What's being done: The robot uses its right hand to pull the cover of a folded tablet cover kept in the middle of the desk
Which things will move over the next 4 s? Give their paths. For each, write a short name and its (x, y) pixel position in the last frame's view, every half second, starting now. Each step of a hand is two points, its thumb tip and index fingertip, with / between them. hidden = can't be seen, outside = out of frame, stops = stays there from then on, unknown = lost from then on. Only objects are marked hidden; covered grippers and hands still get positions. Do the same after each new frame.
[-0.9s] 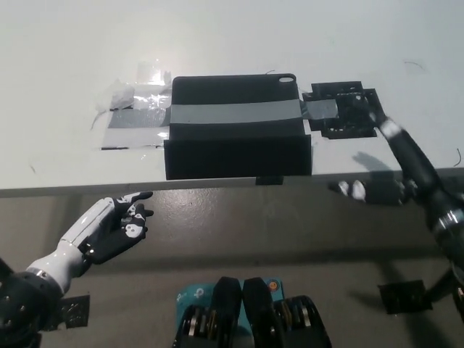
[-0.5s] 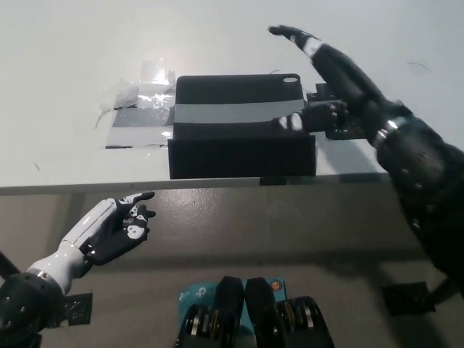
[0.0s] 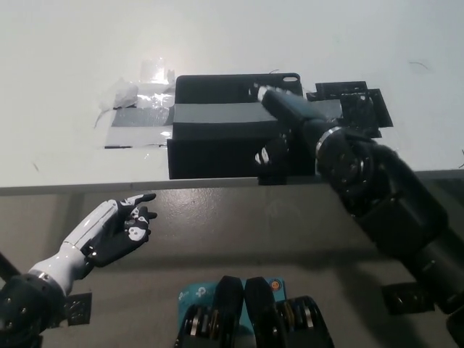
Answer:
black tablet cover: (239, 127) (239, 127) (240, 126) (245, 125) (239, 140) (239, 144) stops
left robot hand: (144, 207)/(157, 196) (146, 208)/(158, 196) (146, 206)/(159, 193) (146, 203)/(159, 190) (146, 197)/(159, 185) (145, 198)/(158, 185) (145, 200)/(158, 188) (144, 203)/(157, 191) (143, 206)/(156, 194)
right robot hand: (254, 162)/(250, 91) (255, 188)/(238, 125) (256, 190)/(245, 135) (260, 202)/(253, 153) (260, 256)/(249, 214) (269, 248)/(267, 197) (326, 224)/(341, 155) (367, 208)/(397, 136) (378, 205)/(414, 144)

